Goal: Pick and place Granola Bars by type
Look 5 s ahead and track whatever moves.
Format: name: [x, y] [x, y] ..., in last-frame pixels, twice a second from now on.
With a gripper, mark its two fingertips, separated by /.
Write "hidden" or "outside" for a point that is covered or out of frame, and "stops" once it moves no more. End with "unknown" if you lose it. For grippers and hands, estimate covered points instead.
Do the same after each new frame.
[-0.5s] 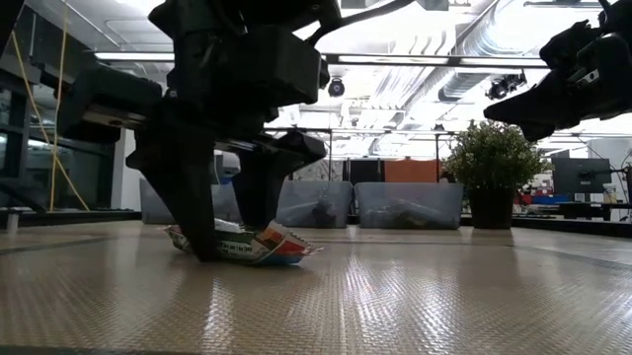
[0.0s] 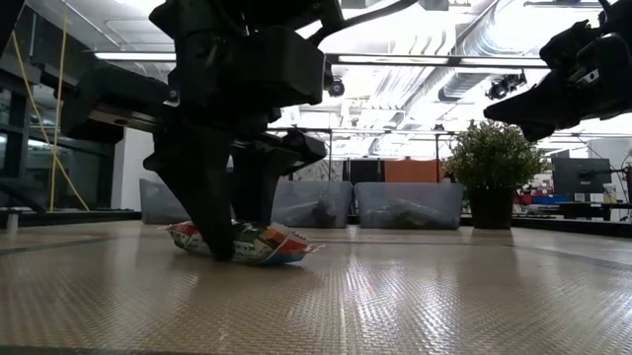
granola bar in colorful wrapper: [242, 243] [260, 158] [279, 72] hidden hidden hidden hidden [210, 107] [199, 158] [199, 178] [199, 193]
robot's left gripper: [243, 267]/[214, 270] [243, 258]/[224, 260] [283, 140]/[275, 132] outside outside outside [215, 24]/[218, 22] [218, 102]/[220, 99] [205, 155]/[206, 154] [206, 181]/[206, 180] [207, 181]/[207, 179]

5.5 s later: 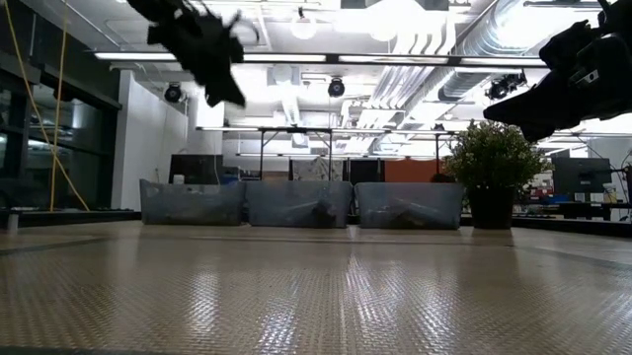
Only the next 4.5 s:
robot's left gripper: [241, 109]/[241, 102] [270, 6]/[270, 6] outside outside [149, 16]/[149, 16] [149, 28]/[149, 28] [162, 57]/[162, 57] [165, 87]/[165, 87] [160, 97]/[160, 97] [162, 99]/[162, 99]

